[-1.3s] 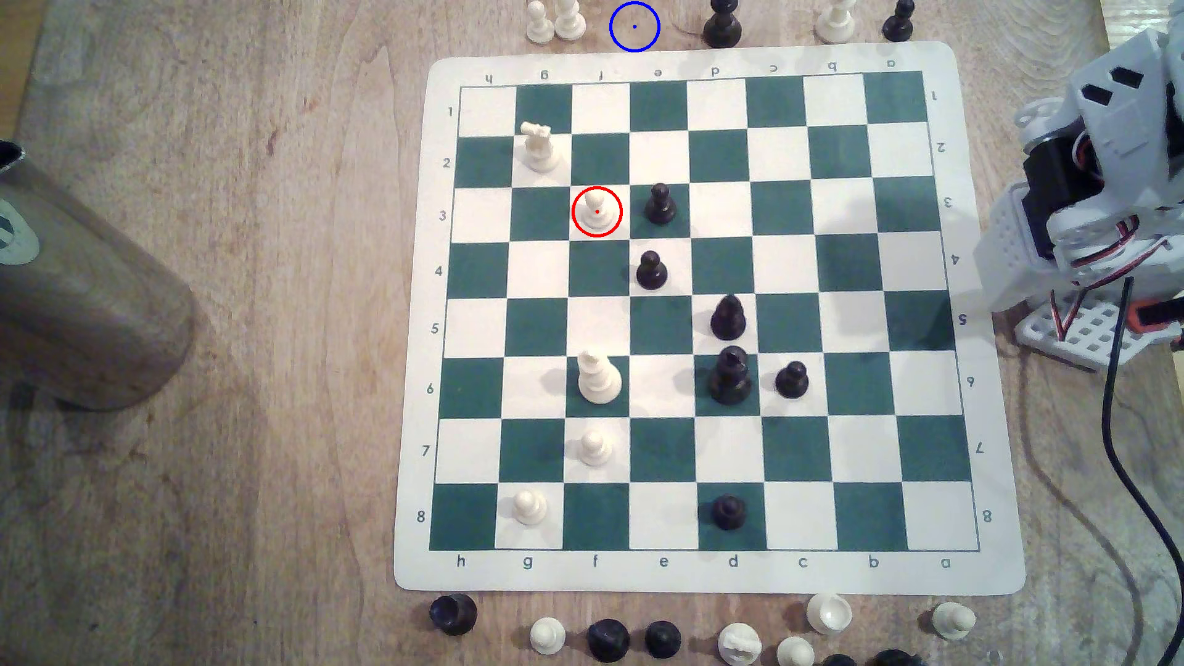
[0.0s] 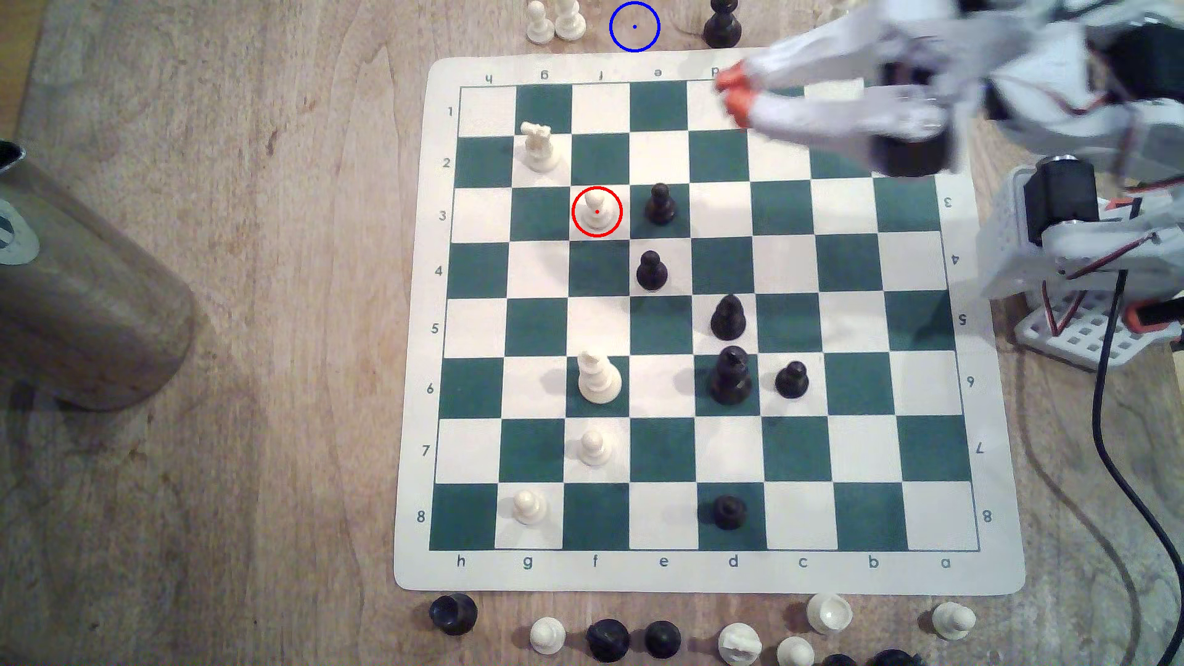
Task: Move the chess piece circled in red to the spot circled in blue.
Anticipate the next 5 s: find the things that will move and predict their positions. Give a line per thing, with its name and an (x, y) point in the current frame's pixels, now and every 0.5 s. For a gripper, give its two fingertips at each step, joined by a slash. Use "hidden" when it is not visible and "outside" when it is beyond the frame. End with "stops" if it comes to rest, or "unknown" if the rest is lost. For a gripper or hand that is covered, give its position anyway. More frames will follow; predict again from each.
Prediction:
white pawn: (598, 211) (598, 211) (598, 211) (598, 211) (598, 211) (598, 211) (598, 211) (598, 211) (615, 171) hidden (638, 20)
gripper: (704, 106)/(704, 108) (640, 163)/(638, 193) (619, 172)/(613, 209) (590, 170)/(583, 208) (600, 187)/(595, 222) (589, 191)/(583, 223) (589, 200)/(585, 229) (587, 199)/(586, 208) (606, 179)/(604, 188) (628, 5)/(623, 14) (635, 1)/(629, 9)

